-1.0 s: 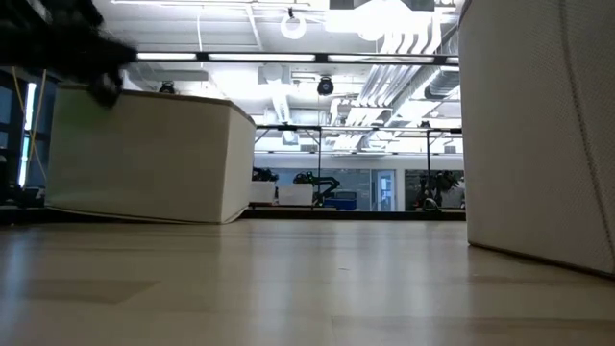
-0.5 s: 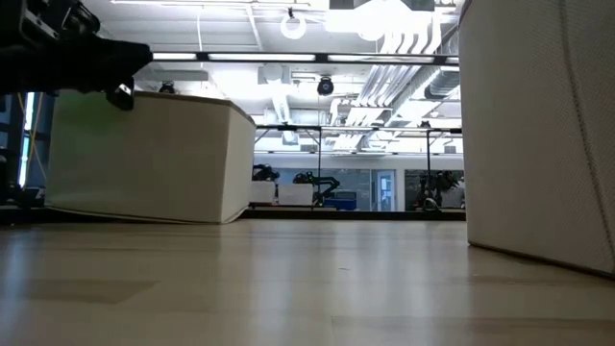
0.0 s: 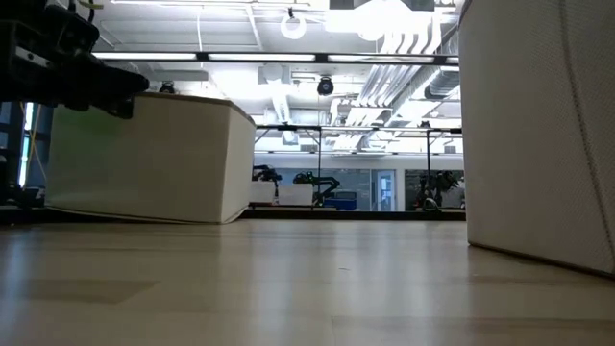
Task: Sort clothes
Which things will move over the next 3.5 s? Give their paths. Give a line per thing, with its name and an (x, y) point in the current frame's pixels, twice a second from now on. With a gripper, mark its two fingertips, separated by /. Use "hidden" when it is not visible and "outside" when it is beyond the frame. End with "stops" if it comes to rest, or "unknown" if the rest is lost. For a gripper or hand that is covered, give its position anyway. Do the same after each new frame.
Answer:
gripper: (149, 85)/(143, 82) (150, 89)/(144, 86) (151, 93)/(146, 91) (148, 87)/(143, 84) (143, 73)/(138, 70) (139, 62)/(134, 60) stops

